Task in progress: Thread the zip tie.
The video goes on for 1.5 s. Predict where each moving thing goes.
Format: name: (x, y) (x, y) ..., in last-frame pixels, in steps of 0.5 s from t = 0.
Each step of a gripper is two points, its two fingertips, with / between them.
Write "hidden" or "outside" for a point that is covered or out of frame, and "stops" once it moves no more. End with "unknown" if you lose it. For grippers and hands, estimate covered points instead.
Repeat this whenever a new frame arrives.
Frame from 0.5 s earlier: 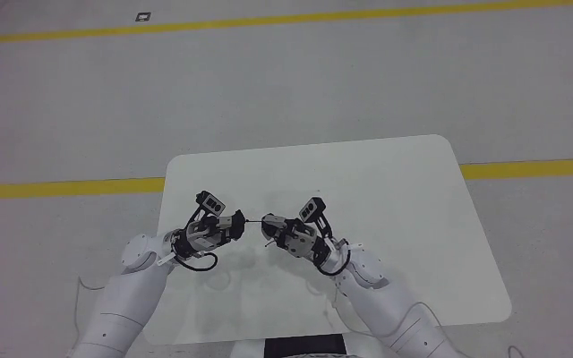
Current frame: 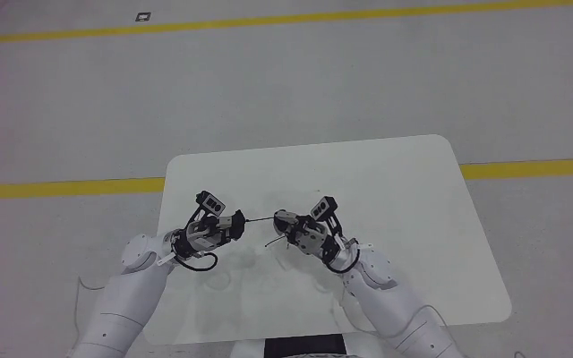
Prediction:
black zip tie: (260, 219) (250, 226) stops
robot's right gripper: (275, 213)/(275, 213) (321, 200)/(321, 200) (342, 192)/(313, 212) (317, 204)/(329, 200)

